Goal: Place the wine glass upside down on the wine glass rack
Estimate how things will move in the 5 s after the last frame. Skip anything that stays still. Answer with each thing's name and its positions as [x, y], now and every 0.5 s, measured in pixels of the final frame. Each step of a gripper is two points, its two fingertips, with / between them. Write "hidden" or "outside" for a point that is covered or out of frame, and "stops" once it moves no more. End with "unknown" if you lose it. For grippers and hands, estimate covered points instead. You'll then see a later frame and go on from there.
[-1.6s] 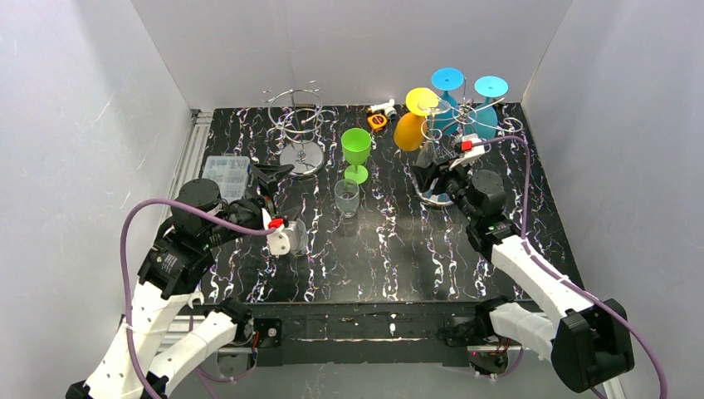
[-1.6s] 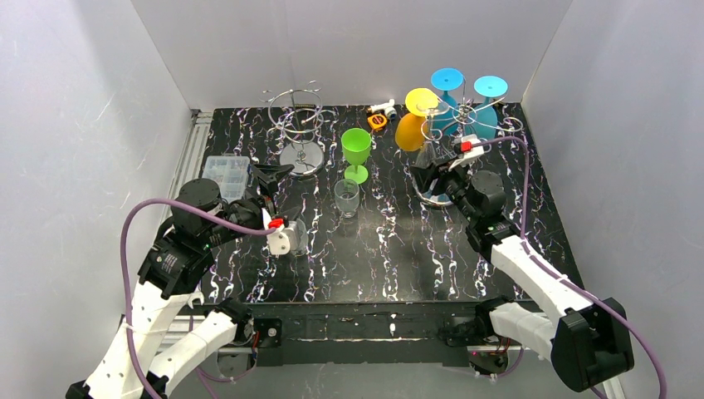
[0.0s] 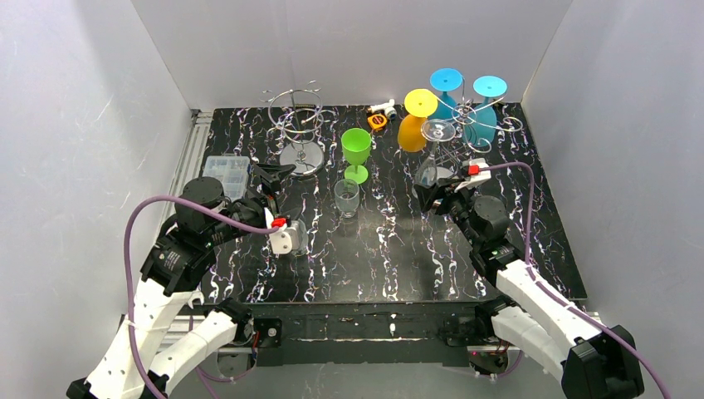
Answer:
robot's left gripper: [291, 168]/[301, 207] [292, 171]/[301, 210] [289, 172]/[299, 211] [288, 177]/[298, 216] [287, 177]/[297, 216] [287, 179]/[296, 218] [284, 180]/[294, 219] [280, 181]/[291, 220] stops
robot's right gripper: [416, 183]/[440, 179] [427, 178]/[457, 175] [444, 139]/[481, 143] [456, 121]/[493, 125] [476, 123]/[508, 126] [493, 112]/[524, 113] [485, 119]/[513, 118] [481, 121]/[511, 119] [479, 122]/[512, 118] [481, 119]/[505, 115] [488, 118]/[510, 115]

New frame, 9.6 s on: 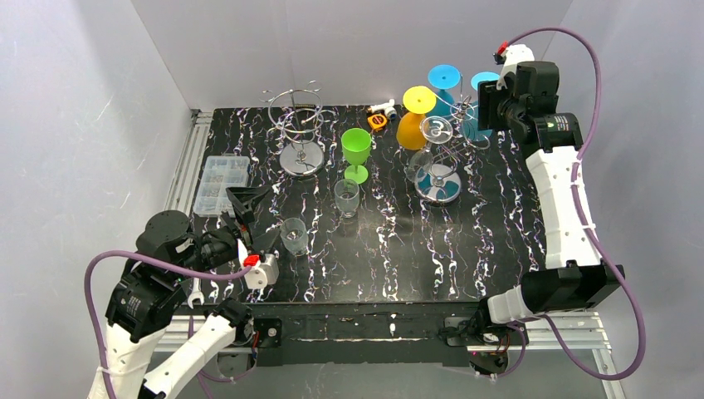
green wine glass: [356, 153] [356, 153] [356, 153] [356, 153] [356, 153] [356, 153] [356, 153] [356, 153] [357, 152] [360, 144] [351, 129]
orange wine glass with yellow foot: [415, 119] [416, 118] [414, 118] [413, 118] [416, 117] [425, 115] [434, 113] stops
blue wine glass: [442, 97] [444, 97] [444, 98] [444, 98] [449, 100] [460, 105] [472, 110] [477, 112] stops
teal wine glass: [480, 108] [481, 110] [481, 111] [481, 111] [484, 115] [491, 125] [499, 135] [503, 140] stops
robot's left gripper: [267, 188]/[279, 228] [267, 189]/[279, 228] [274, 188]/[285, 228] [304, 166]/[311, 208] [296, 170]/[305, 213] [309, 167]/[315, 210] [307, 165]/[317, 206] [302, 146]/[324, 178] [346, 144]/[357, 169] [366, 141]/[372, 161] [367, 155]/[367, 155]
robot's right gripper: [478, 116]/[504, 113] [478, 119]/[503, 116] [487, 115]/[517, 111] [491, 116]/[525, 116] [496, 126]/[512, 128] [494, 140]/[511, 147] [485, 141]/[516, 155] [495, 132]/[530, 146] [479, 119]/[510, 133] [486, 114]/[515, 127] [484, 114]/[512, 125]

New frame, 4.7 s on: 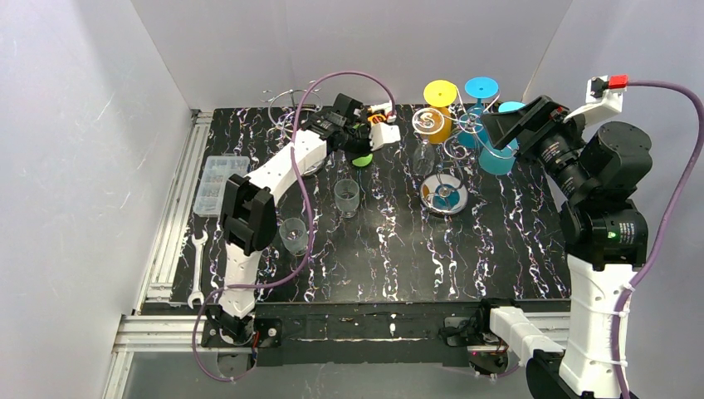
green wine glass: [361, 141] [344, 121] [331, 111] [337, 92] [352, 68] [350, 72] [365, 94] [424, 140] [458, 184] [461, 182] [428, 184]
robot's left gripper: [367, 153]/[367, 153] [356, 133]/[356, 133] [314, 158]/[314, 158] [338, 123]/[338, 123] [345, 88]/[345, 88] [341, 110]/[341, 110] [333, 148]/[330, 160] [291, 201]/[294, 217] [297, 199]/[299, 222] [295, 195]/[299, 219] [306, 159]/[318, 196]
robot's right gripper: [484, 114]/[512, 125] [480, 111]/[506, 122] [476, 71]/[479, 87] [503, 25]/[490, 39] [351, 75]/[354, 80] [325, 99]/[329, 98] [340, 122]/[354, 116] [422, 186]/[452, 177] [442, 207]/[476, 199] [442, 200]/[476, 193] [404, 213]/[431, 194]

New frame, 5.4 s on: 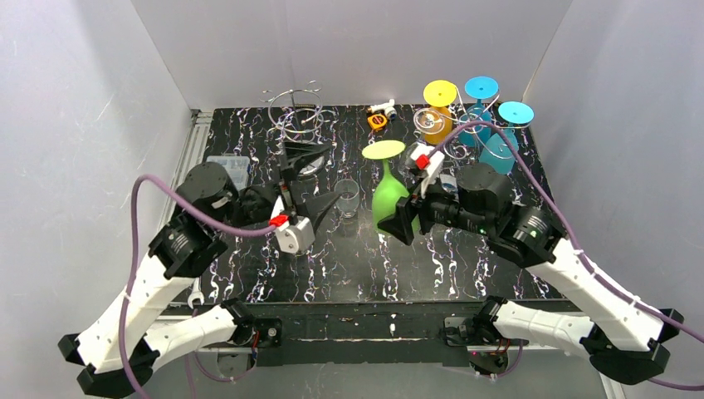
green wine glass: [387, 190] [374, 200] [382, 200] [408, 190] [471, 187] [472, 180] [464, 174] [471, 166] [471, 156] [459, 156] [454, 166]
robot's left gripper: [329, 146]/[341, 189] [359, 163]/[360, 175] [357, 164]/[357, 164] [344, 151]/[353, 194] [334, 160]/[343, 202] [331, 163]/[340, 204] [327, 165]/[336, 206] [325, 166]/[333, 207] stops
robot's right gripper: [379, 222]/[398, 198] [367, 234]/[381, 208] [378, 232]/[396, 208] [411, 221]/[434, 208] [447, 211]/[476, 209] [446, 202]/[478, 201] [446, 195]/[479, 195] [450, 186]/[483, 188] [447, 176]/[477, 178] [435, 180]/[464, 179] [433, 186]/[461, 183]

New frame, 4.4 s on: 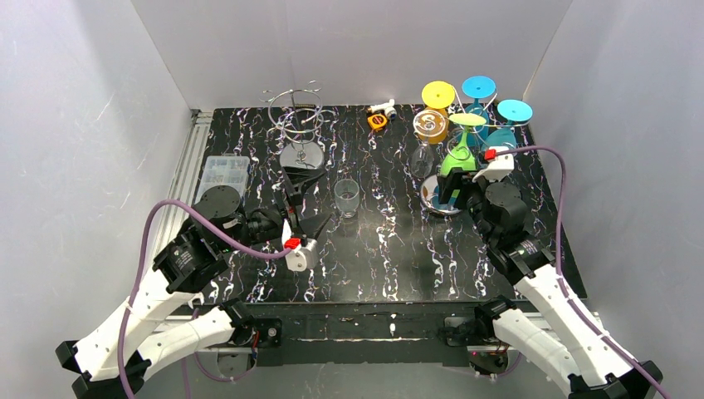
green wine glass: [460, 154] [455, 164] [451, 174] [458, 175] stops
robot's left gripper: [322, 171]/[330, 210] [322, 171]/[330, 210] [325, 171]/[332, 210] [330, 171]/[335, 210] [332, 172]/[336, 210] [336, 172]/[338, 210] [339, 169]/[341, 207] [340, 168]/[342, 206] [356, 162]/[356, 201] [429, 148]/[425, 174] [451, 150]/[449, 165]
robot's right gripper: [441, 176]/[470, 176] [436, 182]/[464, 181] [431, 190]/[458, 186] [436, 196]/[463, 192] [441, 200]/[468, 198] [437, 196]/[464, 192] stops

